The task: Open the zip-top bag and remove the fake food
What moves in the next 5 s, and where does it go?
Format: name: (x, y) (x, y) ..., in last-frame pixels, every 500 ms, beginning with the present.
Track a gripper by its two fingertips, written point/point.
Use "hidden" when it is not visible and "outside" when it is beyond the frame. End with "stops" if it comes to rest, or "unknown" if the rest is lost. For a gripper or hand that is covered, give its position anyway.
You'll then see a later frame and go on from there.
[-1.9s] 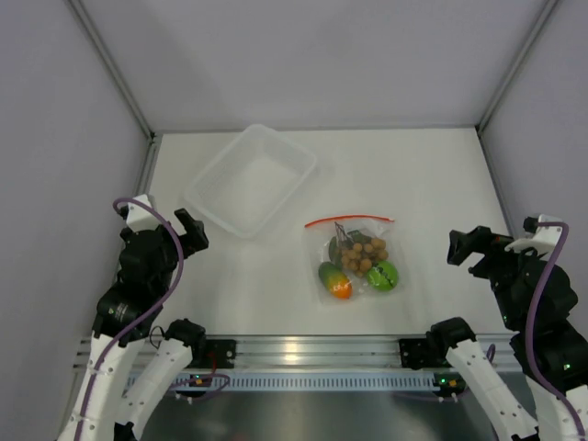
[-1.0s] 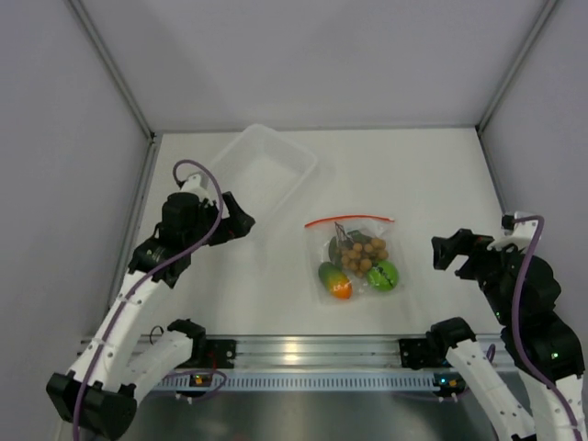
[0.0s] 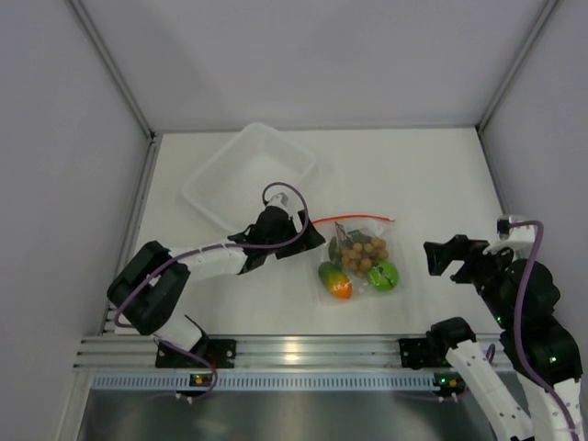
clear zip-top bag with orange seal: (356, 259) (356, 259) (360, 258) (369, 258) (343, 248) (332, 250) (325, 248) (321, 251) (314, 253) (312, 250) (366, 275)
fake longan bunch with leaves: (359, 251) (360, 251) (364, 252) (372, 263) (346, 254) (330, 260) (327, 259) (325, 264) (320, 266) (316, 263) (379, 284)
green and orange fake mango: (335, 280) (335, 280) (340, 279) (344, 287) (305, 263) (289, 272) (283, 274) (279, 277) (272, 275) (270, 271) hidden
small green fake watermelon: (382, 276) (382, 276) (383, 279) (380, 293) (337, 271) (327, 279) (323, 280) (324, 286) (316, 289) (314, 286) hidden
robot's left gripper: (299, 248)/(323, 240) (316, 245)/(333, 238) (333, 242)/(333, 242) (346, 243)/(346, 243) (329, 241)/(329, 241) (314, 240)/(314, 240) (303, 236)/(303, 236) (297, 238)/(297, 238) (293, 234)/(293, 234) (290, 230)/(290, 231) (283, 212)/(298, 238)
robot's right gripper: (427, 242)/(463, 243) (427, 241)/(463, 241) (426, 241)/(461, 241) (417, 242)/(451, 241) (407, 249)/(437, 241) (403, 266)/(428, 242) (384, 263)/(401, 239) (380, 263)/(386, 238) (383, 262)/(385, 251) (384, 254)/(385, 251) (377, 238)/(378, 235)

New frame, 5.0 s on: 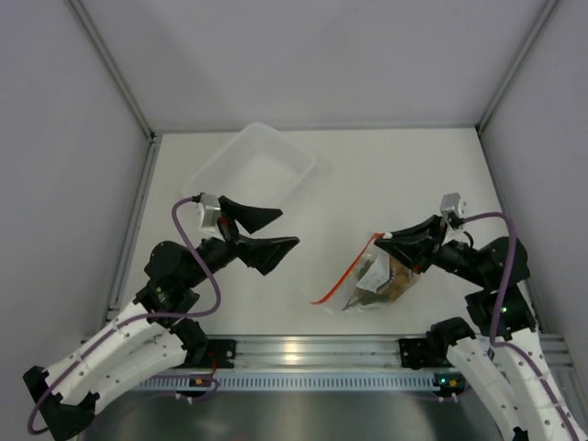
clear zip-top bag with orange seal: (370, 277) (331, 277) (329, 276) (330, 273) (328, 271) (331, 276) (333, 274) (334, 276) (334, 276) (341, 276) (343, 277)
fake longan bunch with leaves: (384, 286) (331, 288) (328, 289) (330, 286) (330, 283) (335, 291) (335, 288) (337, 293) (336, 291) (342, 290) (343, 291)
green and orange fake mango: hidden (318, 300) (313, 300) (315, 297) (317, 291) (316, 295) (315, 287) (315, 292) (314, 290) (322, 290) (327, 294)
small green fake watermelon: hidden (367, 287) (361, 284) (362, 283) (363, 281) (371, 290) (375, 286) (376, 291) (375, 289) (382, 286) (381, 281)
robot's left gripper: (282, 211)/(297, 237) (332, 218)/(344, 245) (344, 227)/(352, 257) (354, 239)/(356, 244) (353, 247)/(353, 247) (352, 254)/(352, 255) (353, 255)/(353, 255) (354, 257)/(354, 257) (355, 259)/(355, 259) (350, 243)/(355, 269) (353, 222)/(361, 255)
robot's right gripper: (376, 238)/(377, 236) (368, 245)/(369, 243) (367, 243)/(368, 241) (366, 243)/(368, 241) (365, 256)/(370, 245) (370, 258)/(372, 249) (369, 254)/(370, 250) (368, 253)/(369, 250) (367, 252)/(368, 252) (367, 250)/(367, 250) (354, 247)/(354, 246)

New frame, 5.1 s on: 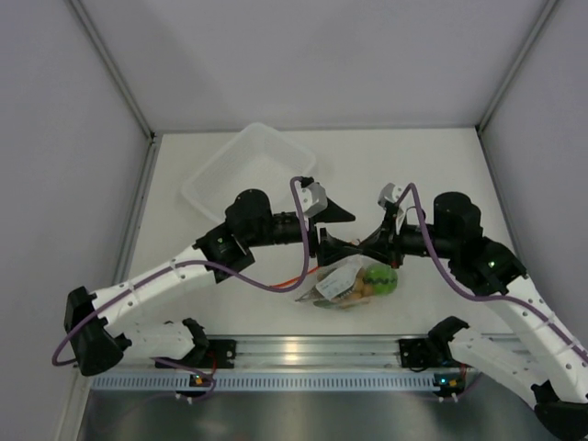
clear zip-top bag with orange seal: (343, 277) (343, 277) (344, 277) (343, 277) (346, 276) (354, 273) (361, 276) (372, 276) (375, 279) (370, 282) (365, 282)
fake longan bunch with leaves: (343, 291) (340, 290) (341, 290) (340, 290) (341, 289) (344, 284) (352, 288) (363, 288) (364, 291) (360, 293) (358, 294)
green and orange fake mango: (327, 296) (325, 294) (325, 294) (325, 294) (326, 293) (332, 288) (342, 289) (352, 288) (353, 290) (349, 291) (346, 292)
small green fake watermelon: (380, 279) (381, 285) (381, 287) (381, 286) (383, 285) (388, 282) (397, 294) (411, 291) (410, 296) (405, 300) (402, 298)
robot's left gripper: (355, 218)/(362, 249) (358, 231)/(358, 250) (360, 237)/(359, 252) (360, 243)/(360, 246) (349, 247)/(349, 250) (321, 256)/(321, 259) (302, 254)/(303, 257) (301, 261)/(302, 263) (307, 237)/(316, 259) (331, 222)/(335, 249) (348, 246)/(349, 261)
robot's right gripper: (355, 249)/(355, 249) (358, 247)/(358, 247) (358, 249)/(358, 248) (357, 250)/(358, 249) (360, 247)/(361, 247) (369, 245)/(370, 244) (386, 249)/(386, 248) (396, 249)/(396, 248) (393, 254)/(393, 253) (388, 256)/(389, 256) (387, 259)/(387, 258)

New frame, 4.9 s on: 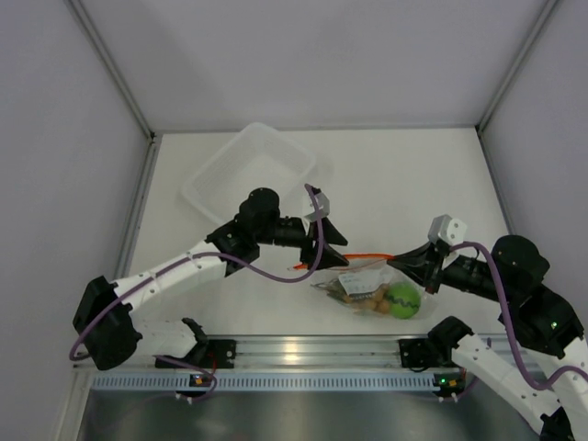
clear zip-top bag with orange seal: (367, 284) (358, 267) (331, 229) (331, 225) (332, 226) (348, 231) (353, 234) (333, 245) (333, 246) stops
fake longan bunch with leaves: (358, 296) (354, 280) (322, 237) (319, 237) (319, 238) (349, 230) (355, 236) (331, 246) stops
green and orange fake mango: (346, 294) (343, 280) (306, 243) (304, 244) (304, 245) (332, 252) (359, 262) (350, 266) (350, 266) (353, 266) (355, 266)
small green fake watermelon: (403, 300) (395, 284) (343, 220) (337, 219) (336, 219) (352, 221) (360, 216) hidden hidden hidden hidden
robot's left gripper: (347, 243)/(349, 262) (346, 237)/(346, 237) (335, 210)/(335, 210) (336, 201)/(336, 201) (328, 205)/(328, 205) (313, 212)/(313, 212) (310, 215)/(310, 215) (282, 233)/(289, 231) (290, 224)/(300, 223) (306, 240)/(318, 242) (305, 247)/(318, 249)
robot's right gripper: (387, 259)/(387, 259) (378, 237)/(380, 234) (371, 210)/(384, 209) (356, 221)/(367, 225) (364, 225)/(364, 225) (397, 212)/(398, 212) (388, 200)/(389, 200) (348, 213)/(348, 213) (342, 213)/(343, 213) (348, 215)/(348, 215) (342, 215)/(342, 215)

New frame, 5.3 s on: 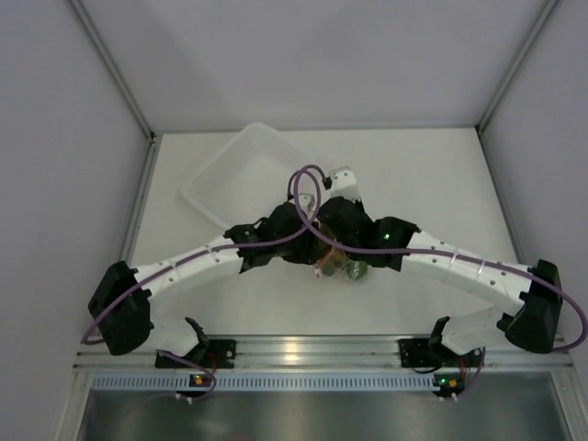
clear zip-top bag with orange seal: (338, 249) (343, 251) (346, 254) (348, 256) (349, 259) (348, 258) (347, 254) (347, 250) (348, 249) (348, 247) (352, 239)
fake longan bunch with leaves: (333, 251) (338, 252) (343, 254) (347, 255) (344, 254) (341, 254) (336, 251) (326, 245) (322, 241) (317, 236) (296, 216)
green and orange fake mango: (356, 266) (367, 264) (374, 264) (378, 263) hidden hidden hidden hidden hidden hidden (376, 259)
robot's left gripper: (305, 253)/(319, 256) (310, 267)/(322, 270) (323, 270)/(336, 272) (338, 273)/(339, 273) (331, 264)/(331, 264) (332, 263)/(332, 263) (325, 267)/(325, 267) (310, 263)/(310, 263) (302, 258)/(302, 258) (307, 257)/(307, 257) (288, 242)/(289, 242)
robot's right gripper: (344, 217)/(344, 217) (341, 218)/(342, 217) (341, 223)/(341, 223) (339, 226)/(340, 226) (343, 231)/(343, 231) (348, 235)/(349, 235) (354, 225)/(354, 225) (358, 225)/(358, 225) (349, 229)/(350, 229) (355, 228)/(355, 228) (365, 221)/(366, 221)

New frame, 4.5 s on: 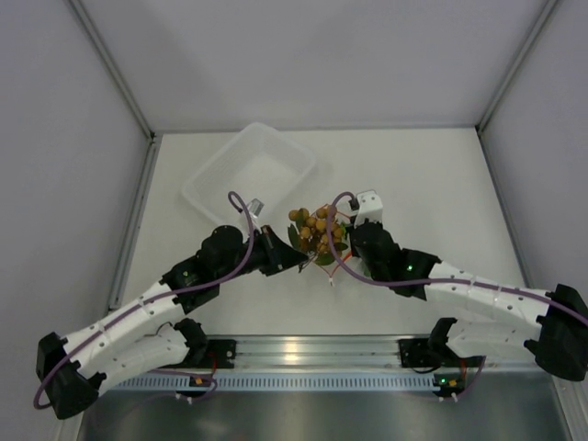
clear zip-top bag with orange seal: (348, 247) (352, 239) (352, 242) (353, 245) (353, 247) (352, 247) (351, 246) (350, 245) (354, 241) (359, 240) (359, 242)
fake longan bunch with leaves: (316, 235) (294, 215) (262, 172) (245, 147) (252, 158) (258, 170) hidden (259, 174) stops
small green fake watermelon: (355, 231) (358, 225) (361, 224) (361, 225) (360, 226) (359, 227) (359, 228) (360, 228) (364, 226) (369, 226) (370, 230)
robot's left gripper: (307, 257)/(307, 257) (288, 242)/(289, 242) (257, 182)/(258, 181) (247, 167)/(248, 166) (262, 168)/(262, 168) (267, 169)/(291, 159) (267, 159)/(295, 152) (329, 212)/(336, 213) (355, 230)/(355, 230) (370, 246)/(370, 246) (363, 252)/(363, 252)
robot's right gripper: (355, 228)/(355, 228) (365, 221)/(366, 221) (364, 217)/(365, 217) (368, 219)/(369, 219) (368, 218)/(368, 218) (367, 219)/(367, 219) (366, 216)/(367, 216) (361, 219)/(362, 219) (366, 215)/(366, 215) (375, 210)/(376, 210) (372, 215)/(372, 215)

